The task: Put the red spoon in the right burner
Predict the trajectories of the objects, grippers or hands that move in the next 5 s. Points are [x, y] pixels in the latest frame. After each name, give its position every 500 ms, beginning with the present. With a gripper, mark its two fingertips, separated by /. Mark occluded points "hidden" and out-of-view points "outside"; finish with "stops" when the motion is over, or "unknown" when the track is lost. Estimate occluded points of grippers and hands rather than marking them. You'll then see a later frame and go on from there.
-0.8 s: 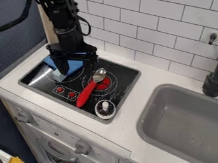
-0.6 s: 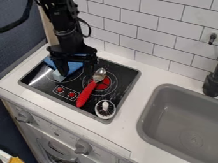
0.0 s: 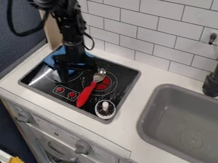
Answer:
red-handled metal spoon: [91, 87] [91, 87] [93, 87] [93, 85] [91, 80] [86, 80] [76, 86] [65, 89] [53, 81] [45, 81] [42, 81]
pale blue cube: [59, 75] [59, 75] [59, 75] [59, 75] [59, 75] [59, 75] [59, 75] [58, 74] [47, 68] [36, 70] [28, 72]
black robot gripper: [64, 83]/[89, 83] [73, 91]/[96, 94] [81, 93]/[97, 96] [84, 91]/[96, 93] [84, 86]/[96, 86] [78, 88]/[91, 85] [69, 94]/[82, 91] [59, 97]/[73, 94] [48, 89]/[61, 85] [42, 89]/[55, 85] [39, 89]/[52, 85]

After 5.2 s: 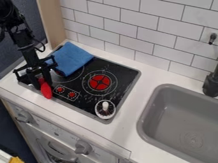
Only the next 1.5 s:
red-handled metal spoon: [41, 82] [55, 76] [74, 83] [88, 91]
black robot gripper: [38, 90]/[50, 85] [51, 83]/[65, 79] [68, 88]/[82, 86] [82, 96]/[95, 95]

